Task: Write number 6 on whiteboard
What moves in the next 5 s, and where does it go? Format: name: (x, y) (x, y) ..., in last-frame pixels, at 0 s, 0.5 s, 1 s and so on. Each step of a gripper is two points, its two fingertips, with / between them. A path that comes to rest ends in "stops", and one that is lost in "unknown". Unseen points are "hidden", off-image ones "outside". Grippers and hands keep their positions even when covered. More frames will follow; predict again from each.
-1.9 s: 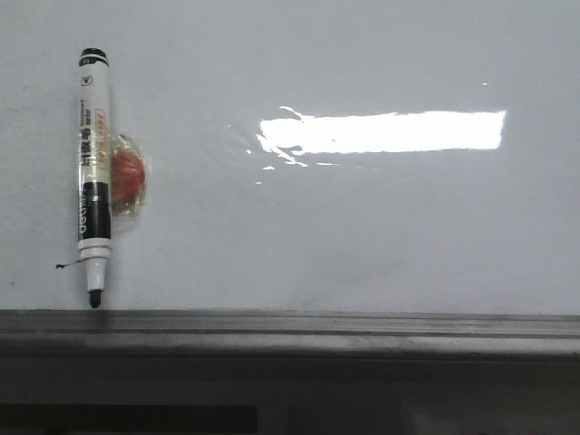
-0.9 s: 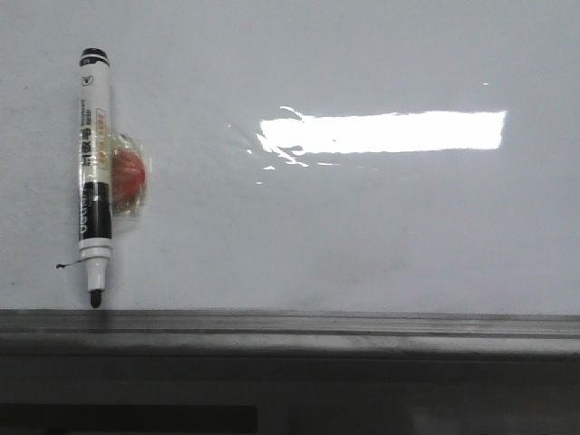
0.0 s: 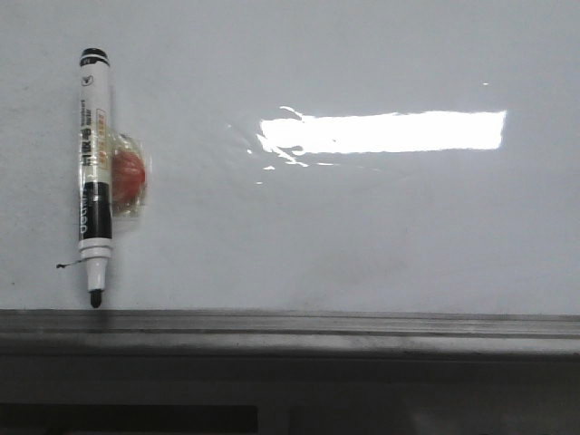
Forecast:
black and white marker with taped red magnet: (96, 176) (96, 176) (96, 176) (96, 176) (96, 176) (96, 176) (96, 176) (108, 170) (127, 161) (153, 148) (178, 136)
left gripper: outside outside outside outside outside (69, 180)/(23, 186) (125, 202)/(76, 202) (138, 202)/(96, 204) (145, 196)/(111, 192) (164, 190)/(133, 169) (184, 184)/(156, 147)

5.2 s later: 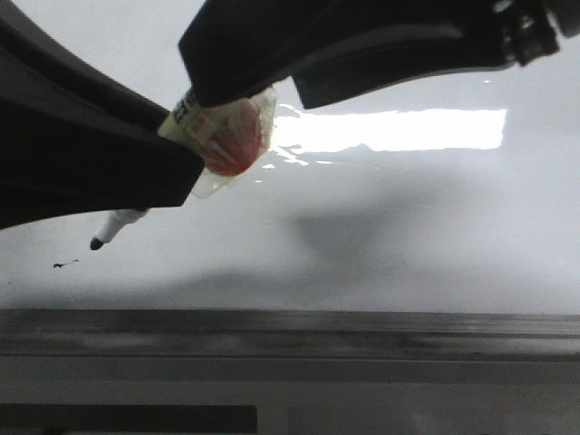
black and white marker with taped red magnet: (188, 130) (205, 105) (222, 80) (239, 109) (257, 173) (210, 132) (162, 91) (150, 86) (95, 92) (63, 120) (67, 138)
left gripper: (192, 181)/(165, 138) outside outside outside outside outside (150, 172)/(121, 122) (163, 183)/(129, 136) (116, 162)/(85, 152) (94, 173)/(63, 184) (99, 162)/(53, 184)
right gripper: (194, 78)/(301, 91) (203, 49)/(296, 60) (211, 21)/(290, 29) (224, 51)/(294, 54) (240, 120)/(304, 118) (191, 71)/(264, 73) (143, 22)/(224, 29) (131, 13)/(217, 21) (203, 15)/(256, 12) (250, 17)/(282, 8) outside

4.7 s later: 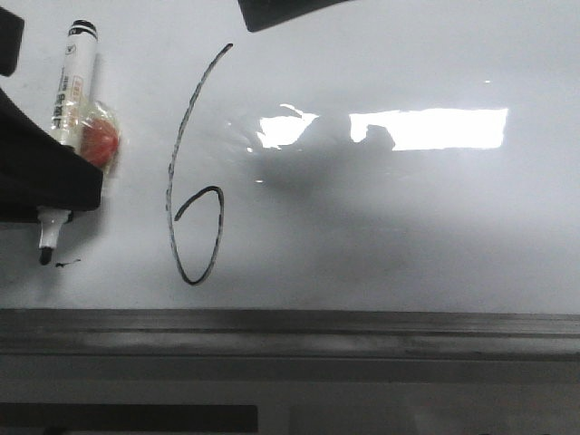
left gripper: (100, 189)/(67, 198) (98, 143)/(44, 175) outside outside outside outside outside outside outside outside outside

